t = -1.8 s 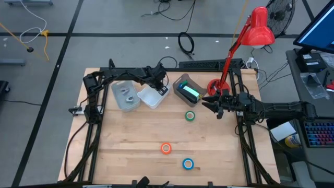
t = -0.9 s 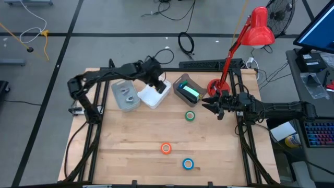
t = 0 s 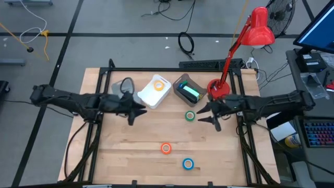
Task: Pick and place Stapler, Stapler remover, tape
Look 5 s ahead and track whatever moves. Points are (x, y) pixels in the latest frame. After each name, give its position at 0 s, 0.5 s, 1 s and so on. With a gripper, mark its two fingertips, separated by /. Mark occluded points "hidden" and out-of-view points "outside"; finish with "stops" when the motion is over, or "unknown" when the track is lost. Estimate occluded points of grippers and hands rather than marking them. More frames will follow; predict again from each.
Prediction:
green tape roll: (190, 116) (190, 116) (190, 116) (190, 116) (190, 116) (190, 116) (188, 117) (182, 117) (175, 117) (171, 116) (169, 114)
robot's left gripper: (147, 106)/(148, 110) (140, 112)/(141, 116) (139, 112)/(139, 116) (139, 112)/(139, 116) (139, 112)/(139, 116) (139, 112)/(139, 116) (139, 111)/(140, 115) (139, 101)/(140, 105) (151, 107)/(151, 111) (163, 108)/(165, 113) (163, 106)/(165, 111)
robot's right gripper: (198, 119)/(197, 113) (194, 123)/(193, 117) (194, 124)/(192, 119) (194, 122)/(192, 117) (194, 121)/(192, 116) (193, 122)/(192, 118) (193, 120)/(193, 119) (181, 121)/(181, 120) (178, 121)/(177, 120) (171, 119)/(170, 119) (170, 116)/(169, 115)

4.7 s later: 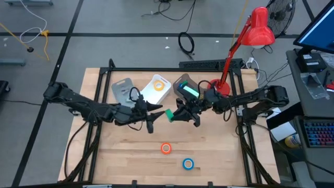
green tape roll: (170, 115) (169, 113) (168, 111) (168, 109) (168, 109) (169, 109) (169, 109) (168, 109) (168, 109) (162, 103) (156, 96)
robot's left gripper: (164, 106)/(166, 112) (164, 108)/(166, 113) (163, 103)/(166, 108) (164, 100)/(166, 105) (165, 100)/(167, 104) (166, 101)/(168, 105) (166, 100)/(168, 105) (167, 104)/(168, 105) (166, 103)/(167, 105) (157, 94)/(158, 95) (150, 89)/(151, 90)

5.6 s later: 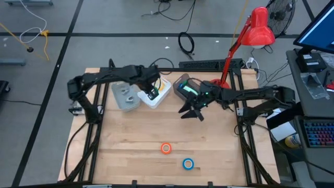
robot's left gripper: (150, 89)/(151, 89) (148, 87)/(149, 87) (149, 89)/(149, 90) (147, 89)/(148, 90) (146, 90)/(147, 90) (147, 91)/(148, 91) (146, 92)/(147, 93) (146, 91)/(149, 93) (150, 89)/(153, 91) (162, 116)/(164, 121) (164, 139)/(166, 144)
robot's right gripper: (180, 118)/(178, 114) (196, 112)/(193, 106) (203, 110)/(200, 105) (201, 113)/(199, 107) (199, 111)/(198, 105) (198, 108)/(199, 102) stops

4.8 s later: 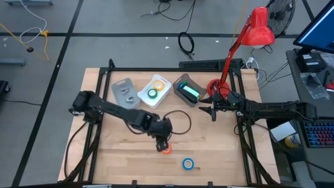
orange tape roll: (166, 148) (166, 148) (166, 148) (166, 148) (167, 141) (164, 101) (160, 84) (160, 85) (162, 88) stops
robot's left gripper: (166, 132)/(167, 137) (162, 141)/(165, 145) (162, 142)/(165, 146) (161, 143)/(163, 146) (163, 143)/(163, 144) (162, 99)/(163, 100) (154, 77)/(155, 77) (154, 80)/(155, 81) (160, 83)/(160, 84) stops

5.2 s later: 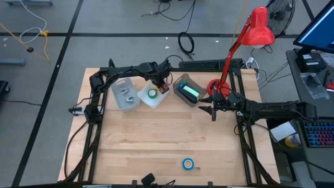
robot's left gripper: (160, 82)/(162, 84) (159, 81)/(162, 85) (155, 76)/(160, 80) (159, 93)/(163, 99) (163, 110)/(166, 118) (159, 115)/(160, 122) (146, 119)/(146, 126) (143, 121)/(142, 129) stops
robot's right gripper: (198, 107)/(199, 101) (198, 107)/(199, 101) (198, 106)/(199, 102) (201, 113)/(198, 109) (204, 134)/(200, 128) (198, 149)/(195, 142) (190, 158)/(189, 151) (190, 163)/(191, 157) (190, 162)/(191, 156) (189, 162)/(190, 156) (189, 158)/(189, 157)

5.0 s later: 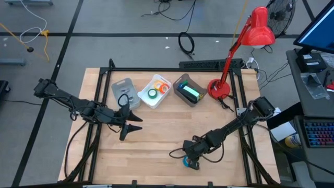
blue tape roll: (188, 161) (176, 134) (168, 118) (166, 118) (165, 115) (164, 114) (163, 113) (163, 113) (162, 114) (157, 105) (153, 96)
robot's left gripper: (143, 121)/(142, 128) (148, 122)/(147, 128) (158, 121)/(158, 126) (161, 117)/(161, 122) (162, 114)/(163, 118) (163, 116)/(163, 120) (164, 116)/(164, 120) (164, 117)/(164, 118) (164, 119)/(164, 120) (163, 113)/(163, 113) (151, 96)/(152, 97)
robot's right gripper: (189, 158)/(189, 157) (176, 132)/(176, 131) (169, 113)/(170, 112) (166, 114)/(166, 113) (165, 112)/(165, 111) (163, 110)/(163, 109) (163, 108)/(163, 107) (163, 108)/(163, 107) (164, 112)/(164, 107) (187, 113)/(188, 106) (201, 112)/(202, 105)

